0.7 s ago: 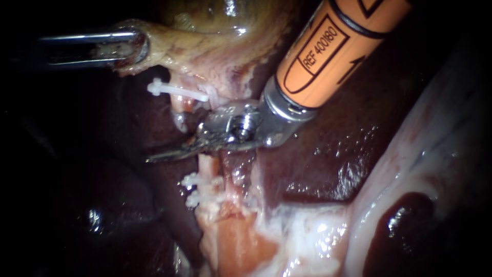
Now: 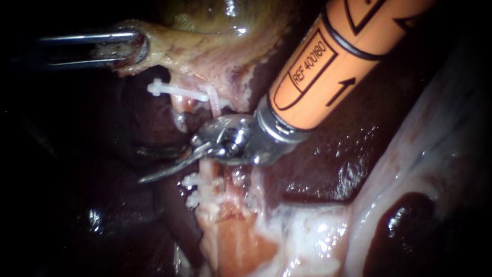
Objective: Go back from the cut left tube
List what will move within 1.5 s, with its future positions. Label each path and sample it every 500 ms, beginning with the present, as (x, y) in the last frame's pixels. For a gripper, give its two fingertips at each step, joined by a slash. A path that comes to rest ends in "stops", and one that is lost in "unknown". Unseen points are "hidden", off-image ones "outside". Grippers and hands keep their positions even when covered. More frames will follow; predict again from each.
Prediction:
yellowish gallbladder: (213, 42) (213, 42) (215, 44) (226, 49)
left gripper: (145, 36)/(145, 55) (143, 36)/(143, 55) (147, 36)/(147, 55) (171, 52)/(171, 69)
right gripper: (135, 151)/(139, 182) (223, 147)/(230, 191) (321, 127)/(328, 174) (344, 120)/(350, 167)

